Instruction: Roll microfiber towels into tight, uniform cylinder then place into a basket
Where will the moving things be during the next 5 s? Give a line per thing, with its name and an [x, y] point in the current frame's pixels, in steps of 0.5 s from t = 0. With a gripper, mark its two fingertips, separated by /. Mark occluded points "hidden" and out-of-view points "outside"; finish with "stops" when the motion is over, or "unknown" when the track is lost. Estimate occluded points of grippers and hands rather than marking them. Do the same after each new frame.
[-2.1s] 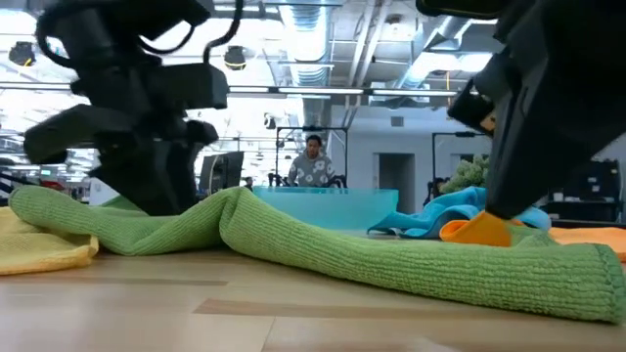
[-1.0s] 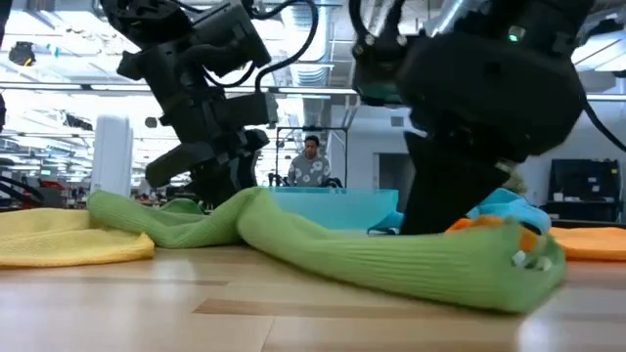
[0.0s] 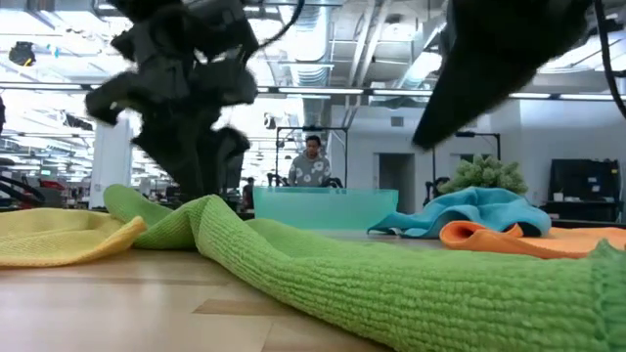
green microfiber towel: [377, 271] [398, 271] [419, 271] [423, 264] stops
yellow microfiber towel: [65, 238] [75, 238] [86, 238] [86, 238] [86, 238] [86, 237] [90, 232] [98, 225] stops
robot's left gripper: [216, 206]/[201, 204] [243, 230]/[235, 231] [296, 231]/[294, 234] [300, 205]/[296, 208] [240, 210]/[226, 217] [150, 198]/[130, 212] [131, 217]/[119, 234] [141, 209]/[136, 223] [196, 151]/[198, 154] [181, 201]/[186, 203] [179, 209]/[185, 209]
robot's right gripper: [414, 138]/[414, 139] [434, 33]/[434, 33] [434, 27]/[435, 27] [433, 28]/[433, 28] [437, 26]/[437, 27] [436, 27]/[437, 28] [423, 40]/[424, 41] [425, 34]/[425, 34] [427, 30]/[428, 30] [425, 33]/[426, 34] [423, 34]/[424, 35]

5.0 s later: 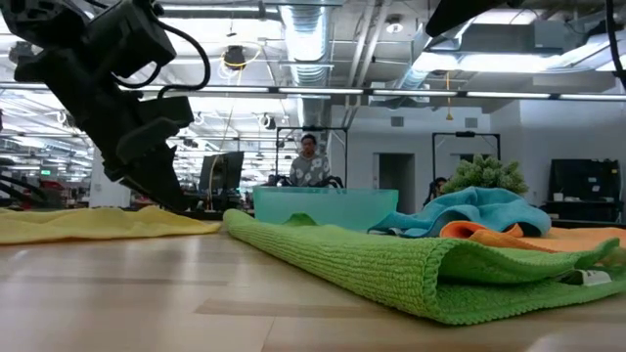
yellow microfiber towel: [98, 225] [98, 225] [98, 225] [96, 225] [89, 224] [81, 222] stops
robot's left gripper: [179, 209]/[185, 209] [182, 210]/[189, 209] [206, 171]/[213, 169] [177, 230]/[183, 235] [108, 223]/[110, 234] [78, 204]/[77, 216] [145, 137]/[145, 146] [197, 102]/[197, 104] [239, 164]/[239, 175] [295, 184]/[291, 192] [306, 148]/[287, 150]
robot's right gripper: [423, 34]/[424, 35] [423, 34]/[423, 34] [422, 35]/[422, 36] [423, 36]/[423, 36] [423, 36]/[424, 36] [423, 36]/[424, 36] [437, 26]/[437, 27] outside [465, 71]/[463, 71] [464, 104]/[462, 105] [593, 18]/[586, 21]

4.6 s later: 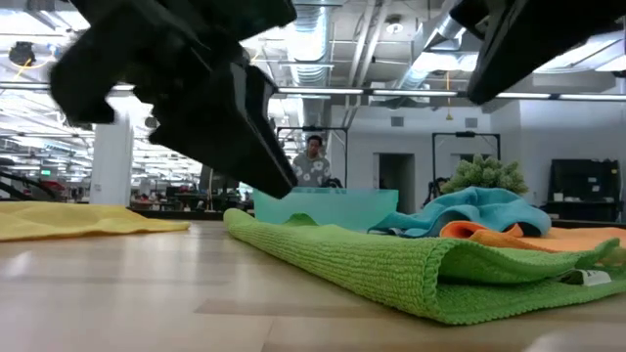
green microfiber towel: [423, 264] [423, 264] [423, 264] [420, 264] [414, 263] [414, 262] [404, 246] [378, 210] [353, 173] [336, 153] [332, 156]
robot's left gripper: [298, 180]/[292, 187] [299, 151]/[277, 151] [264, 179]/[218, 177] [256, 189]/[206, 189] [241, 196]/[197, 215] [243, 191]/[201, 212] [231, 148]/[206, 172] [207, 62]/[179, 79] [183, 62]/[151, 74] [237, 138]/[222, 158] [253, 196]/[244, 215]
robot's right gripper: [469, 99]/[467, 99] [601, 3]/[587, 11] outside/[578, 128] outside/[564, 252] [574, 282]/[526, 258] [534, 285]/[531, 284] [560, 231]/[557, 230] [529, 76]/[528, 77] outside [414, 0]/[414, 2] [402, 22]/[401, 23]

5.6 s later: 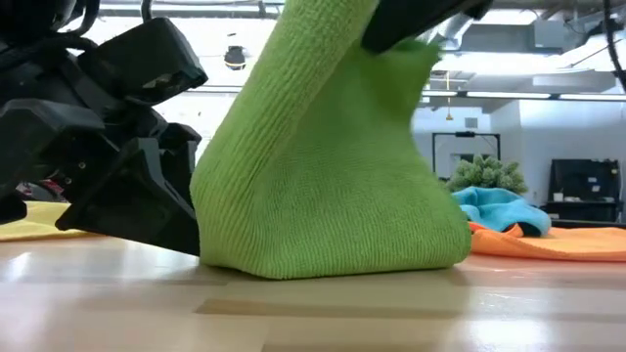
green microfiber towel: [328, 159] [314, 182] [296, 204] [288, 206] [287, 215] [289, 234] [289, 234] [289, 234] [291, 232] [290, 229] [289, 227]
robot's left gripper: [233, 229]/[224, 246] [224, 234]/[208, 253] [208, 200]/[186, 219] [164, 120]/[141, 125] [168, 129]/[150, 139] [162, 136]/[141, 144] [139, 153]/[116, 164] [141, 153]/[118, 164] [141, 153]/[118, 164] [141, 153]/[118, 165] [161, 162]/[153, 168]
robot's right gripper: [364, 58]/[364, 59] [337, 124]/[337, 123] [310, 134]/[311, 134] [294, 148]/[295, 148] [293, 153]/[298, 154] [284, 154]/[302, 160] [336, 191]/[340, 191] [327, 211]/[329, 211] [308, 216]/[309, 216] [260, 185]/[261, 185] [247, 163]/[248, 163]

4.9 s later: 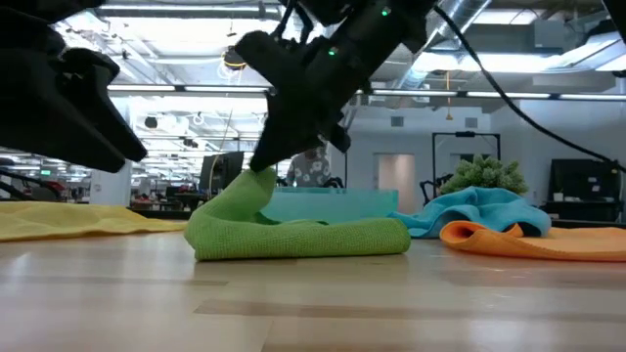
robot's left gripper: [152, 155]/[136, 165] [196, 170]/[207, 169] [225, 139]/[239, 134] [267, 132]/[282, 124] [260, 144]/[274, 140] [249, 172]/[265, 173] [226, 193]/[240, 195] [240, 136]/[256, 138] [233, 205]/[247, 213] [191, 199]/[203, 211] [189, 193]/[199, 204]
robot's right gripper: [251, 166]/[252, 166] [262, 133]/[264, 135] [392, 101]/[393, 102] [398, 71]/[399, 71] [394, 68]/[395, 69] [391, 66]/[392, 66] [390, 65]/[391, 66] [388, 64]/[390, 65] stops

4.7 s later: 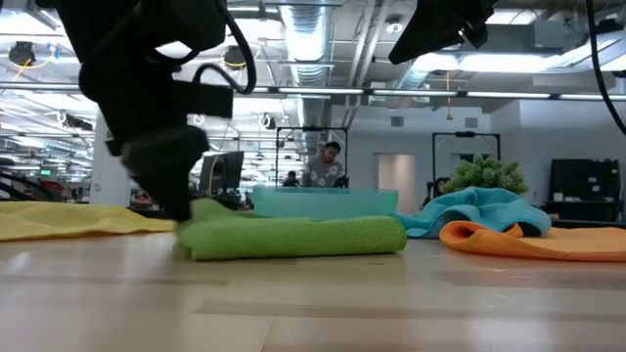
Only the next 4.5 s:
green microfiber towel: [288, 234] [281, 233] [281, 233] [281, 233] [281, 233] [281, 233] [282, 233] [282, 232] [281, 230] [278, 225]
robot's left gripper: [175, 213]/[184, 224] [193, 151]/[203, 156] [125, 168]/[139, 171] [147, 146]/[160, 129] [150, 158]/[165, 130] [155, 217]/[178, 194] [182, 227]/[205, 209] [194, 218]/[214, 201] [203, 213]/[204, 213] [217, 190]/[217, 190]
robot's right gripper: [385, 61]/[387, 62] [385, 61]/[387, 62] [384, 59]/[386, 61] [383, 58]/[384, 59] [382, 58]/[384, 59] [382, 58]/[384, 59] [382, 58]/[384, 59] [382, 58]/[384, 59] [378, 62]/[380, 63] [345, 124]/[351, 126]

